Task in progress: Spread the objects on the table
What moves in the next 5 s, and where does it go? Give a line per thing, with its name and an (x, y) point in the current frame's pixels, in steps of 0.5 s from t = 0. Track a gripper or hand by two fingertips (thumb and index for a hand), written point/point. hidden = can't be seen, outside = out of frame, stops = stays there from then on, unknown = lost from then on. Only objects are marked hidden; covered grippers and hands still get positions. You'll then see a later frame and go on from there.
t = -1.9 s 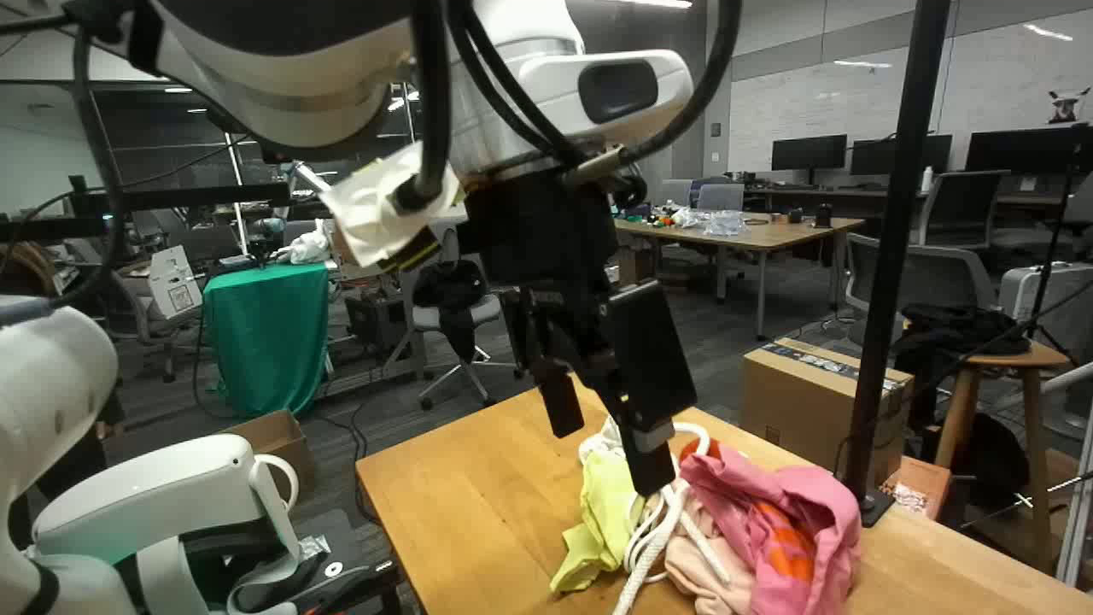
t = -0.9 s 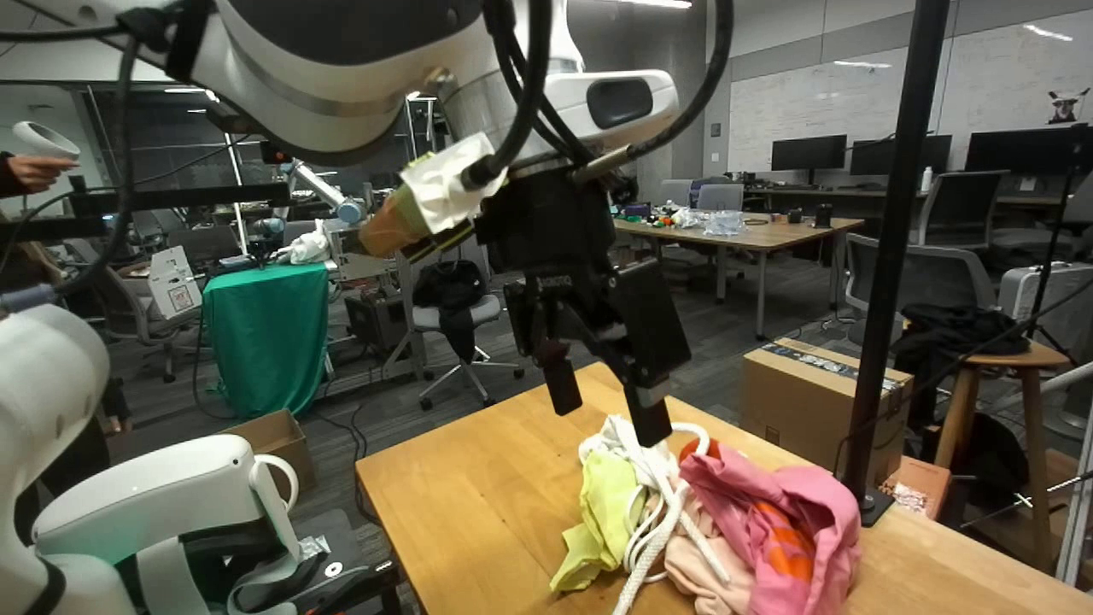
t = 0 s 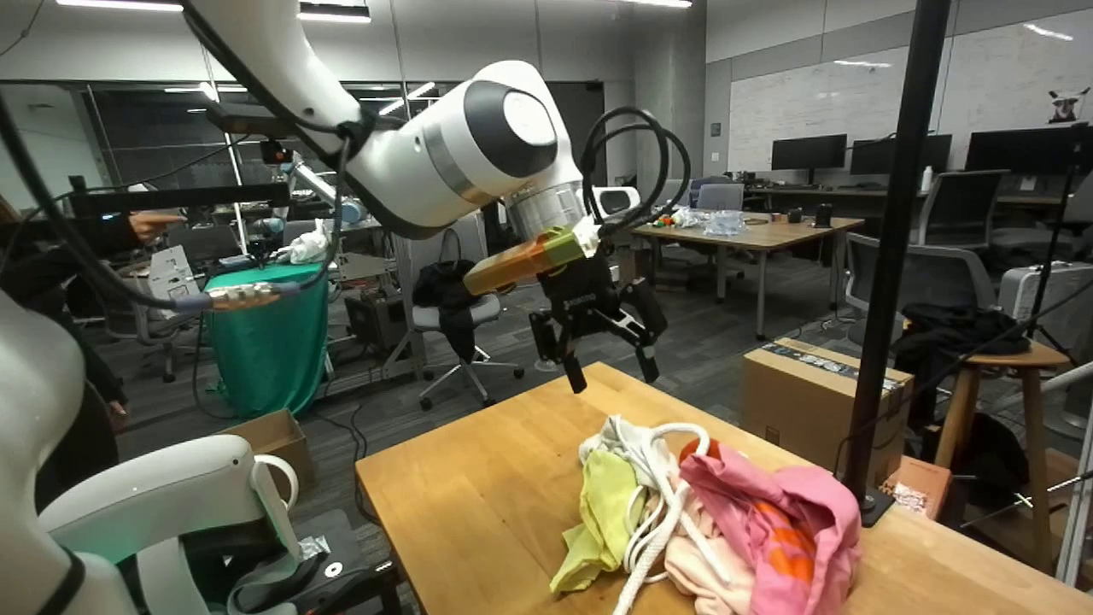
pink and orange cloth: (781, 526) (781, 526) (781, 526) (781, 526) (784, 532) (790, 538) (797, 544) (806, 550) (839, 552) (894, 557) (929, 582)
human hand on the right: (161, 214)/(181, 219) (160, 246)/(186, 249) (157, 290)/(183, 294) (150, 323)/(173, 327) (141, 342)/(159, 346) outside outside outside outside outside outside
human hand on the left: (125, 408)/(120, 422) (118, 419)/(113, 433) (97, 432)/(89, 441) (104, 431)/(96, 439) (109, 430)/(102, 439) (113, 431)/(106, 440) (115, 433)/(109, 441) (118, 434)/(111, 442) stops
gripper: (654, 378)/(586, 390) (719, 403)/(650, 412) (803, 434)/(728, 440) (842, 489)/(762, 479) (859, 528)/(778, 503) (863, 557)/(780, 527) (844, 576)/(803, 559) (866, 582)/(863, 581) (993, 595)/(987, 594) outside outside

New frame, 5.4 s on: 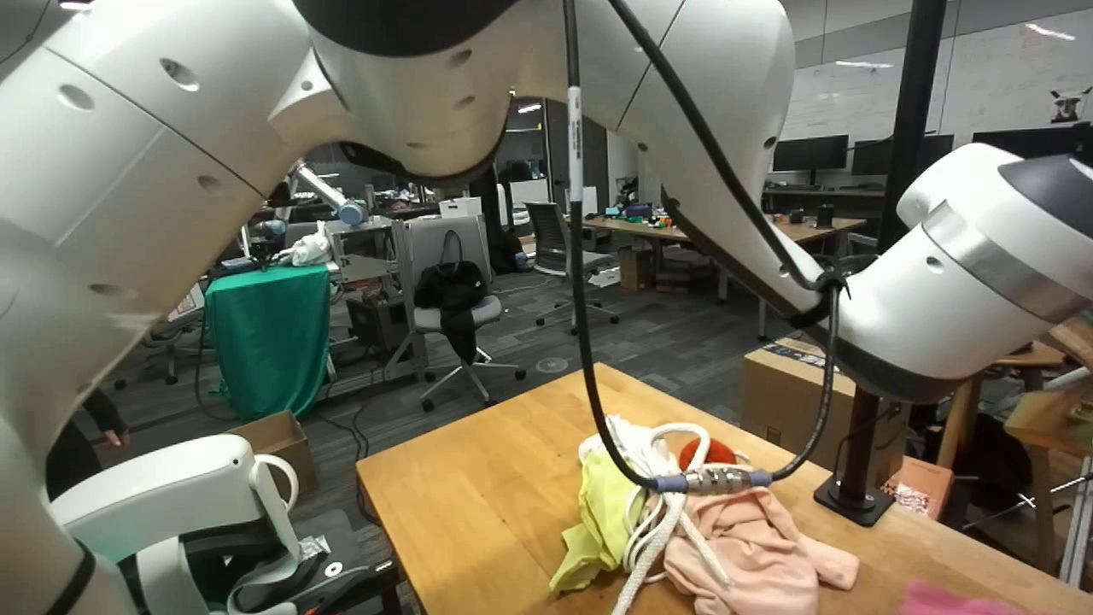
gripper: outside outside outside outside outside outside outside outside outside (804, 611)/(716, 613) (716, 550)/(640, 563)

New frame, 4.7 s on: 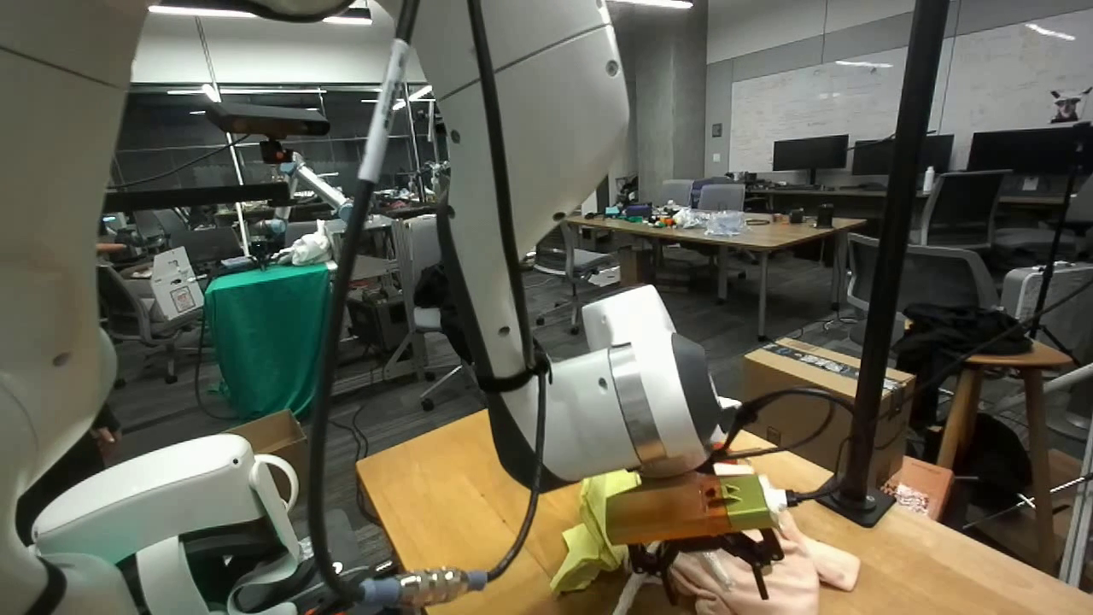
yellow cloth: (599, 523) (599, 523) (599, 523) (599, 523) (599, 523) (599, 524) (599, 526) (599, 528) (599, 530) (616, 533) (667, 516)
human hand on the right: outside (110, 239)/(133, 242) (125, 236)/(149, 239) (126, 241)/(149, 243) (127, 248)/(150, 250) (127, 255)/(150, 257) (126, 261)/(149, 265) (121, 258)/(141, 262) (94, 238)/(113, 242) (55, 208)/(73, 212) outside
gripper: (763, 592)/(681, 600) (704, 535)/(630, 549) (659, 529)/(584, 530) (618, 505)/(547, 495) (617, 497)/(547, 486) (627, 494)/(559, 485) (619, 518)/(560, 508) (603, 520)/(583, 517) (602, 518)/(599, 517) (651, 497)/(648, 496) (716, 432)/(712, 432)

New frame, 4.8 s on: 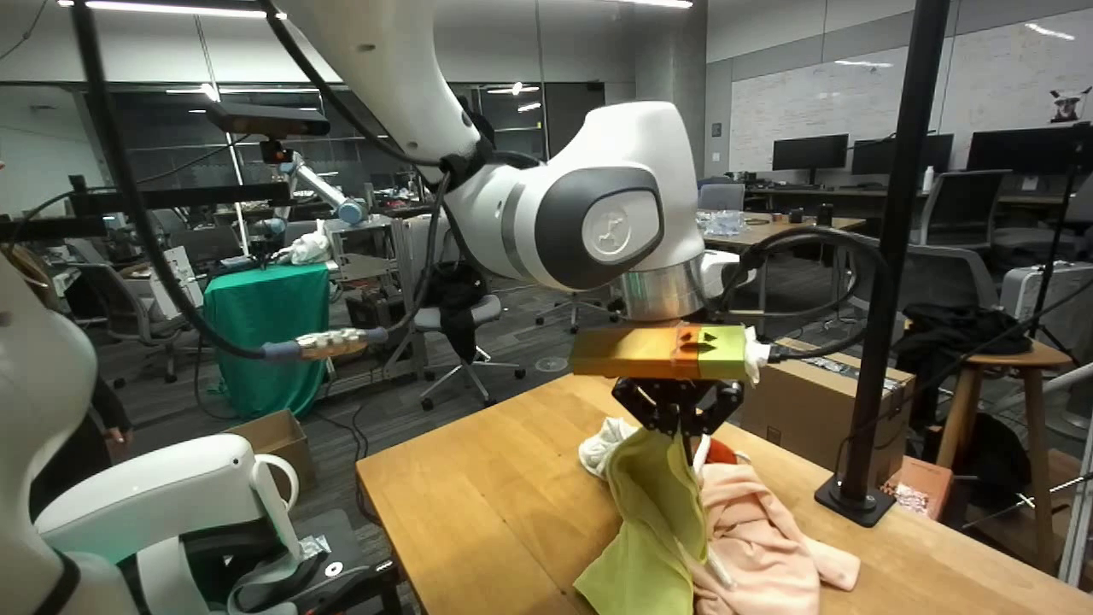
yellow cloth: (646, 535) (700, 488) (768, 490) (876, 519) hidden hidden hidden hidden hidden hidden hidden
gripper: (689, 460)/(686, 460) (756, 400)/(752, 400) (808, 384)/(803, 384) (895, 420)/(888, 420) (1047, 507)/(1037, 507) outside outside outside outside outside outside

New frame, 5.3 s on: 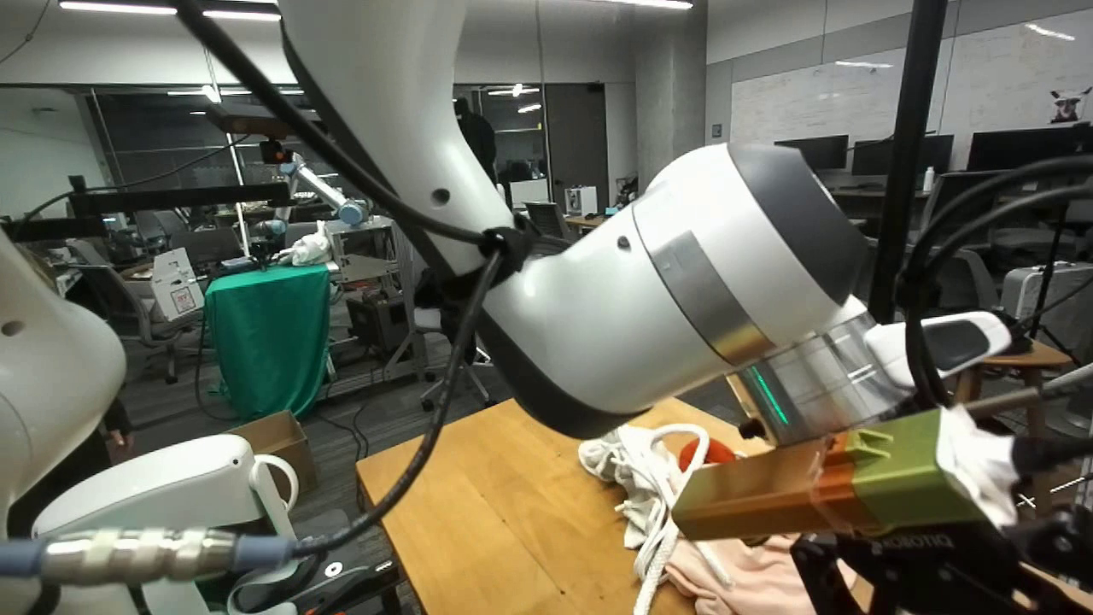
human hand on the right: outside (73, 239)/(89, 244) (121, 232)/(144, 235) (143, 253)/(168, 256) (161, 278)/(186, 280) (151, 278)/(175, 280) (142, 277)/(164, 280) (158, 268)/(182, 271) (169, 258)/(195, 260) (171, 266)/(195, 267) (173, 277)/(196, 278)
human hand on the left: (128, 439)/(121, 449) outside outside outside outside outside (106, 429)/(99, 437) stops
gripper: outside (883, 543)/(764, 551) (725, 465)/(649, 488) (706, 429)/(643, 457) (727, 446)/(667, 464) (768, 476)/(706, 485) (800, 487)/(735, 487) (791, 484)/(726, 484) (745, 459)/(687, 468) (743, 432)/(690, 450) (766, 427)/(715, 451)

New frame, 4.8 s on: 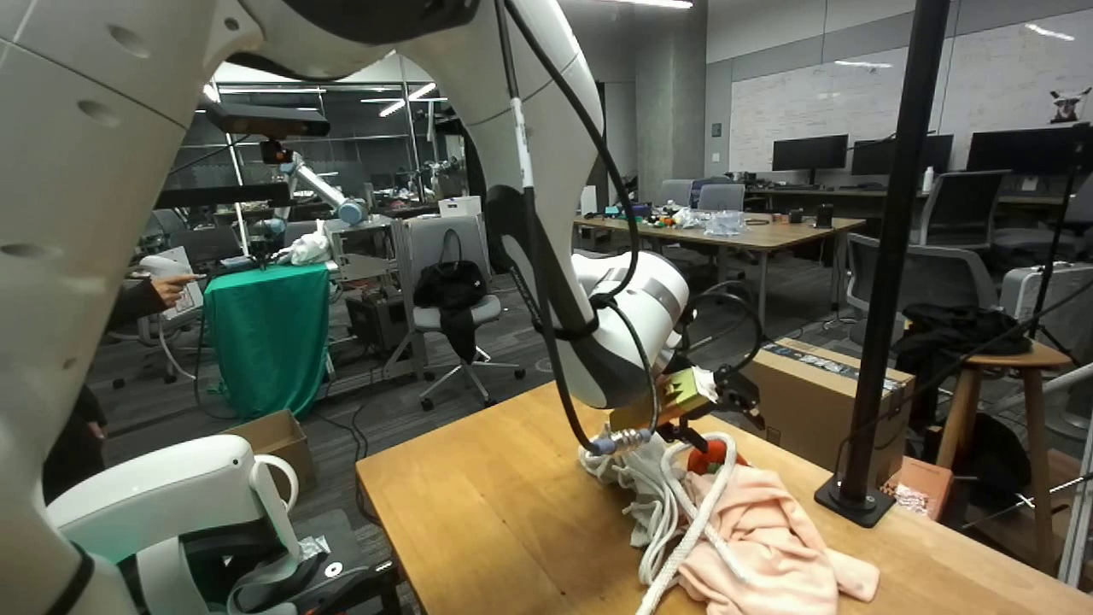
white rope: (678, 516) (678, 516) (679, 515) (681, 512) (683, 510) (679, 498) (669, 481) (654, 472) (632, 478) (601, 493) (577, 502)
human hand on the right: (172, 277)/(196, 277) (174, 278)/(196, 279) (174, 279)/(195, 281) (172, 277)/(192, 281) (164, 257)/(180, 259) (151, 226)/(165, 233) (148, 197)/(163, 207) (162, 176)/(176, 185) (185, 169)/(199, 178) (199, 165)/(212, 173) (200, 162)/(213, 169)
gripper: (758, 424)/(706, 447) (775, 436)/(725, 462) (782, 433)/(733, 459) (782, 439)/(757, 454) (777, 444)/(772, 447) (763, 411)/(758, 414) (725, 364)/(720, 367) (670, 340)/(665, 343) (620, 371)/(615, 374) (558, 377)/(553, 380) (515, 366)/(511, 369)

